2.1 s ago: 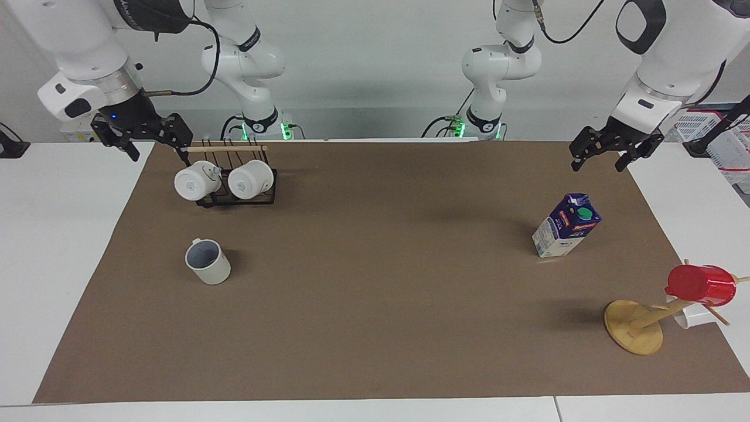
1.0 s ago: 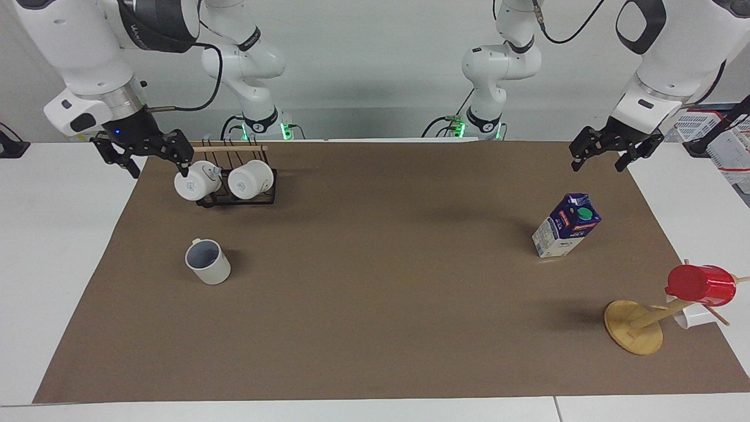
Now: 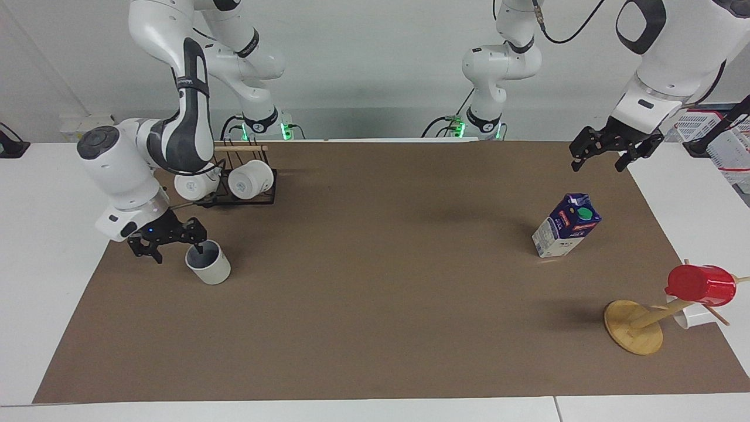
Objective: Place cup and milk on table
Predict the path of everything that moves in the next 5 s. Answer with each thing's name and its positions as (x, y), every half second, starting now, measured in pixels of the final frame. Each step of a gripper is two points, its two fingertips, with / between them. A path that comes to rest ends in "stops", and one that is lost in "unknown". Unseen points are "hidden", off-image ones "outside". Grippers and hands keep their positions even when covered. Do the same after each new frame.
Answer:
white mug: (207, 261) (207, 261) (209, 261) (235, 255) (310, 248) (353, 247) stops
blue and white milk carton: (566, 226) (566, 226) (566, 226) (566, 226) (566, 226) (566, 226) (566, 227) (539, 230) (465, 237) (411, 243) (397, 242)
robot's left gripper: (577, 168)/(618, 168) (577, 168)/(618, 168) (586, 188)/(624, 185) (570, 212)/(605, 208) (563, 218)/(596, 213) (566, 218)/(598, 213) (576, 219)/(591, 217) (547, 217)/(564, 216) (454, 218)/(471, 216) (400, 232)/(417, 230) (389, 228)/(406, 225)
robot's right gripper: (161, 260)/(199, 251) (176, 265)/(207, 257) (190, 265)/(194, 264) (212, 256)/(214, 256) (296, 246)/(298, 246) (341, 244)/(342, 244) (340, 249)/(342, 248) (311, 243)/(334, 242) (215, 202)/(255, 206) (157, 172)/(197, 177) (134, 147)/(177, 151)

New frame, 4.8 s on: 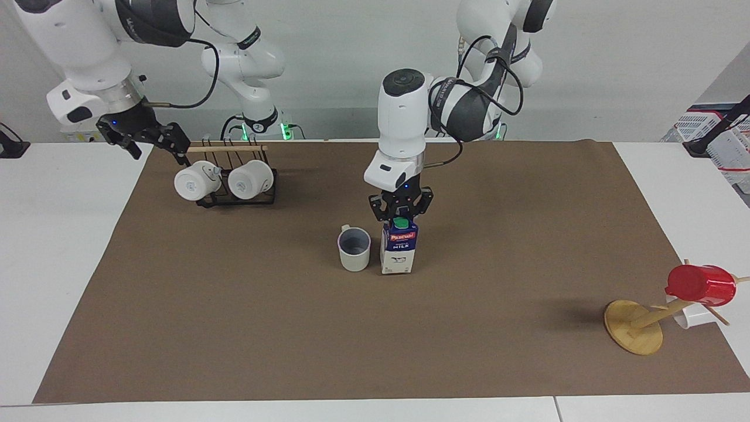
robot's left gripper: (392, 231)/(409, 228) (389, 227)/(405, 224) (386, 227)/(402, 224) (380, 226)/(405, 221) (378, 214)/(415, 207) (445, 218)/(483, 211) (521, 211)/(560, 205) (570, 181)/(610, 179) (578, 165)/(618, 165) stops

